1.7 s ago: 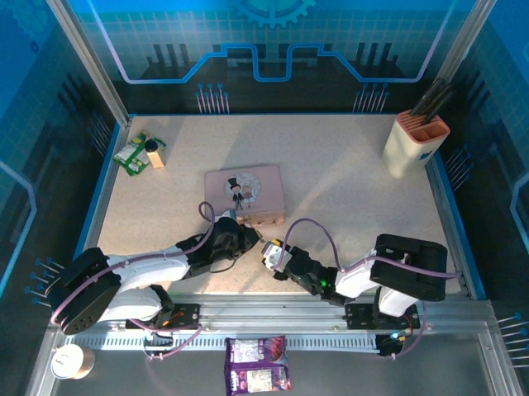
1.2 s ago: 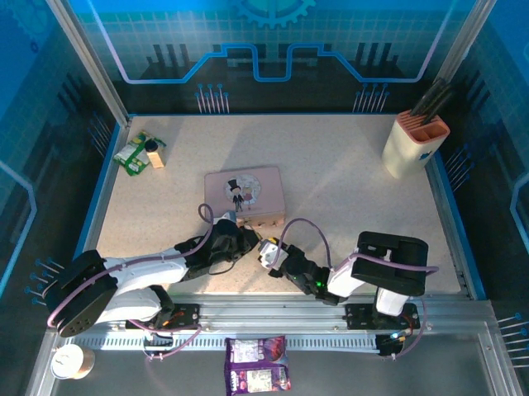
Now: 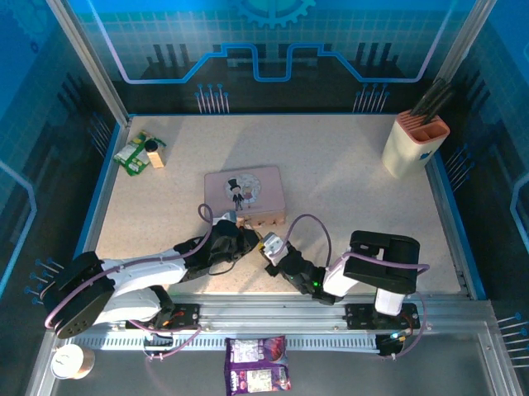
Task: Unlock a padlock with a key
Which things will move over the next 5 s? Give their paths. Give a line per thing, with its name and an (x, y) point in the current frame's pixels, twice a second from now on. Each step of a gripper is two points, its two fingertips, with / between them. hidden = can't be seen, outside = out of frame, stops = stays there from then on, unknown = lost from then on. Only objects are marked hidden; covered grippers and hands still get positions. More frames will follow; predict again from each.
robot's left gripper: (257, 234)/(258, 234) (259, 234)/(260, 233) (245, 225)/(257, 220) (191, 207)/(217, 197) (197, 206)/(221, 197) (211, 213)/(233, 205) (217, 215)/(238, 207) stops
robot's right gripper: (265, 241)/(266, 241) (267, 242)/(267, 242) (273, 243)/(273, 243) (272, 244)/(273, 244) (273, 243)/(274, 243) (274, 243)/(274, 243) (273, 238)/(279, 239) (274, 228)/(283, 227) (268, 230)/(278, 227) (267, 235)/(277, 232) (267, 235)/(274, 233)

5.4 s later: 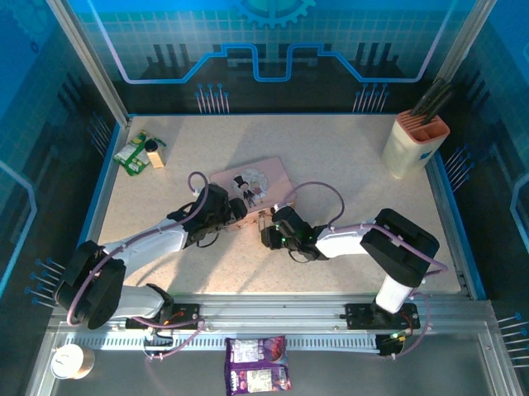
pink tin box: (252, 193) (253, 191) (255, 190) (255, 188) (255, 186) (256, 185) (256, 184) stops
brass padlock: (264, 229) (266, 227) (268, 225) (270, 222) (270, 218) (271, 214) (275, 212) (276, 211) (276, 209) (277, 205) (281, 203)
small metal key: hidden hidden hidden (263, 235) (263, 231) (262, 226) hidden (270, 226) (269, 221) (272, 216) (275, 213)
robot's left gripper: (221, 215)/(242, 206) (227, 217)/(246, 208) (227, 218)/(247, 209) (227, 218)/(247, 208) (227, 215)/(247, 206) (228, 215)/(248, 205) (228, 214)/(248, 204) (217, 208)/(240, 196) (225, 202)/(246, 191) stops
robot's right gripper: (268, 233)/(274, 233) (269, 230)/(275, 232) (271, 227)/(276, 230) (269, 223)/(273, 226) (270, 219)/(274, 223) (267, 214)/(271, 218) (275, 215)/(279, 219) (276, 215)/(280, 218) (274, 211)/(277, 216) (279, 205)/(282, 210) (282, 203)/(285, 208)

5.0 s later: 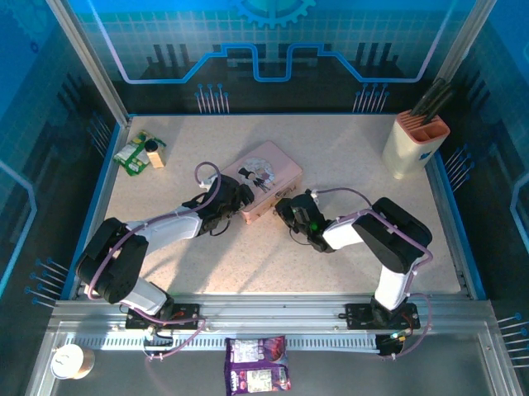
brass padlock: (281, 203) (285, 199) (297, 190) (308, 189) (318, 196) (324, 202) (329, 207) stops
small metal key: (275, 213) (278, 210) (289, 203) hidden hidden hidden (332, 219) stops
robot's left gripper: (227, 203)/(247, 191) (226, 203)/(247, 191) (219, 204)/(243, 193) (198, 214)/(225, 207) (190, 219)/(216, 216) (191, 220)/(217, 218) (191, 220)/(217, 218) (192, 222)/(218, 220) (178, 207)/(208, 203) (165, 199)/(197, 197) (168, 194)/(197, 194)
robot's right gripper: (282, 203)/(285, 207) (285, 200)/(288, 205) (295, 191)/(299, 195) (308, 194)/(314, 196) (322, 204)/(328, 203) (329, 208)/(335, 207) (331, 213)/(337, 212) (328, 211)/(342, 209) (334, 188)/(354, 186) (339, 202)/(370, 198) (348, 198)/(378, 197)

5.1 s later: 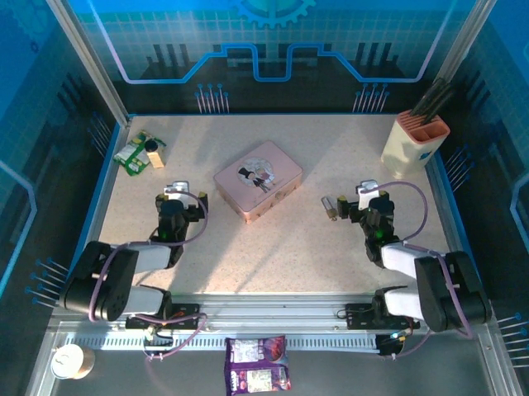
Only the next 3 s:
robot's left gripper: (168, 191)/(198, 191) (165, 180)/(194, 178) stops
robot's right gripper: (348, 197)/(377, 195) (346, 186)/(374, 185) stops

